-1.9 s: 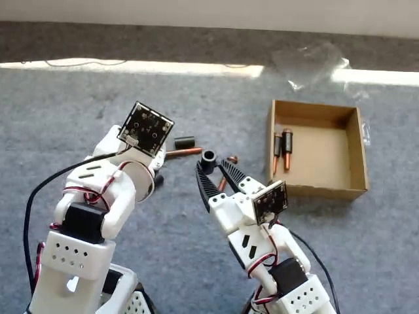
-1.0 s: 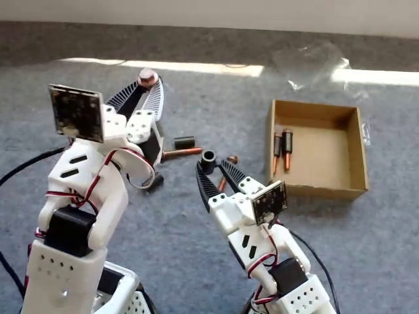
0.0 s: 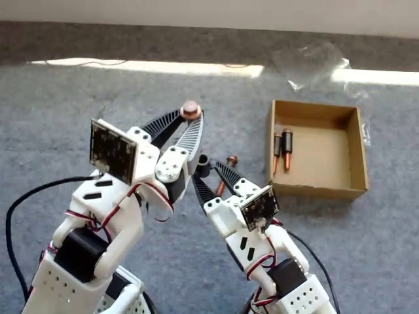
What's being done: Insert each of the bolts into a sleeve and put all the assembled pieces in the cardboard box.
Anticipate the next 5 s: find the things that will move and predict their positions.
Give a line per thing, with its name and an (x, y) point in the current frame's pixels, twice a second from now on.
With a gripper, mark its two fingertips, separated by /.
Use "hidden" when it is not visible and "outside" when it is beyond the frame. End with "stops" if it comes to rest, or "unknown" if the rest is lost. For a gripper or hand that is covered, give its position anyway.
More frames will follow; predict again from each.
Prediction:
copper bolt: (190, 122) (205, 141) (206, 139) (203, 147) (201, 154) (200, 160) (201, 161) (202, 162) (202, 165) (202, 167) (202, 170)
left gripper: (183, 112)/(202, 113) (198, 130)/(217, 133) (199, 129)/(217, 132) (196, 136)/(214, 139) (194, 143)/(210, 146) (192, 149)/(208, 151) (193, 150)/(209, 152) (194, 150)/(210, 153) (177, 140)/(195, 144) (161, 129)/(180, 136) (144, 118)/(165, 127)

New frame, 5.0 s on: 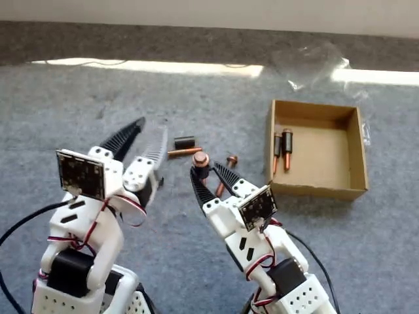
copper bolt: (202, 170) (228, 165) (254, 158) (278, 138) (294, 131) (296, 141) (297, 152) (299, 157) stops
black sleeve: (202, 169) (227, 165) (253, 158) (278, 140) (293, 128) hidden hidden (299, 150) hidden (299, 150) (299, 150)
left gripper: (144, 118)/(165, 127) (123, 130)/(136, 133) (108, 143)/(113, 142) (114, 161)/(120, 161) (118, 172)/(125, 172) (118, 173)/(125, 173) (119, 174)/(126, 174) (119, 174)/(126, 175) (111, 173)/(117, 174) (105, 173)/(111, 173) (88, 173)/(95, 173)
right gripper: (192, 169)/(212, 164) (217, 166)/(238, 163) (243, 160)/(264, 158) (268, 141)/(288, 140) (284, 133)/(304, 131) (287, 140)/(305, 140) (290, 148)/(306, 148) (291, 142)/(309, 142) (273, 123)/(292, 122) (227, 125)/(244, 118) (198, 140)/(207, 124)

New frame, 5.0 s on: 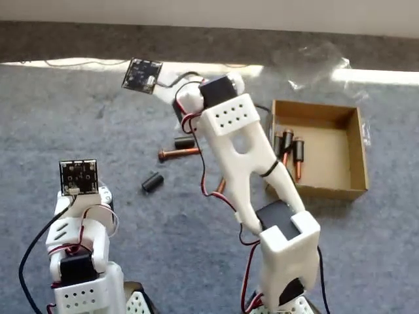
black sleeve: (185, 143) hidden hidden hidden hidden hidden hidden hidden hidden hidden (253, 197)
copper bolt: (180, 153) (180, 153) (180, 153) (180, 154) (180, 155) (182, 161) (181, 166) (181, 166) (187, 174) stops
right gripper: (198, 140)/(207, 124) (190, 149)/(191, 130) (188, 151)/(189, 132) (186, 152)/(187, 133) (183, 152)/(184, 133) (184, 155)/(184, 136) (187, 155)/(187, 140) (189, 153)/(189, 141) (195, 150)/(197, 138) (233, 164)/(242, 154) (245, 190)/(254, 182)

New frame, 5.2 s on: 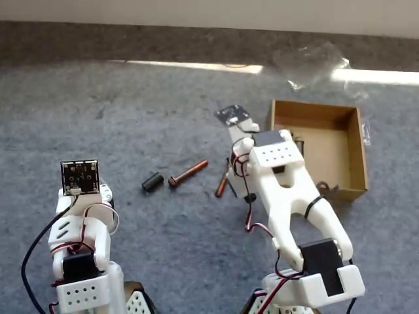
black sleeve: (253, 197) hidden hidden hidden hidden hidden (273, 180) (270, 185) (276, 181) (277, 179) (278, 177)
left gripper: (90, 174)/(96, 174) (90, 174)/(97, 174) (91, 174)/(98, 174) (92, 174)/(98, 174) (92, 174)/(98, 174) (96, 174)/(102, 174) (100, 173)/(107, 173) (107, 173)/(113, 174) (124, 175)/(131, 177) (147, 176)/(155, 179) (170, 176)/(179, 182)
right gripper: (249, 201)/(259, 194) (252, 204)/(262, 197) (254, 207)/(265, 201) (257, 211)/(268, 205) (262, 188)/(275, 183) (264, 182)/(280, 178) (265, 183)/(282, 179) (261, 186)/(278, 183) (268, 181)/(286, 181) (269, 179)/(286, 179) (269, 176)/(287, 177)

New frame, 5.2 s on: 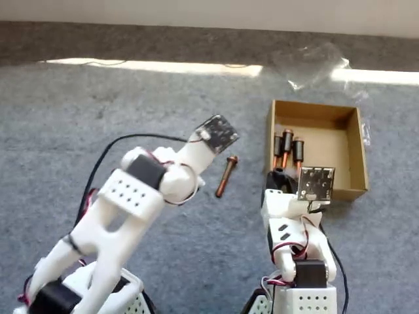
black sleeve: (279, 177) (286, 177) (289, 177) (289, 177) (289, 177) (289, 177) (289, 177) (272, 175) (243, 171) (214, 167) (208, 162)
left gripper: (179, 177)/(189, 183) (204, 164)/(219, 171) (216, 162)/(235, 168) (220, 165)/(235, 169) (223, 164)/(231, 168) (218, 155)/(227, 159) (213, 146)/(222, 150) (195, 147)/(205, 150) (170, 154)/(179, 158) (145, 160)/(156, 164) (136, 127)/(147, 130)
right gripper: (270, 175)/(287, 177) (276, 174)/(294, 176) (279, 174)/(297, 176) (279, 174)/(297, 176) (279, 174)/(297, 176) (279, 174)/(297, 176) (279, 174)/(297, 176) (262, 172)/(281, 173) (234, 170)/(253, 168) (204, 167)/(224, 162) (198, 162)/(217, 154)

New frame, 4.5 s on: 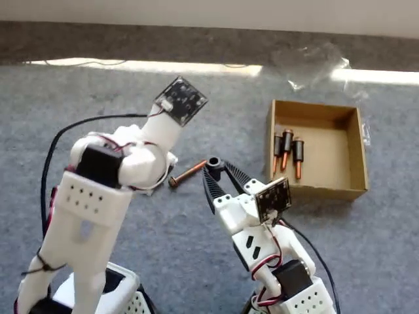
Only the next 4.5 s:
copper bolt: hidden hidden (165, 123) (197, 116) (204, 124) (203, 128) (204, 131) (205, 133) (205, 135) (208, 147)
left gripper: (145, 160)/(156, 164) (136, 127)/(147, 130) (162, 113)/(179, 118) (192, 101)/(211, 109) (198, 113)/(217, 116) (197, 116)/(216, 119) (197, 119)/(216, 122) (198, 122)/(216, 124) (198, 124)/(217, 126) (202, 137)/(220, 140)
right gripper: (204, 167)/(224, 162) (198, 162)/(217, 154) stops

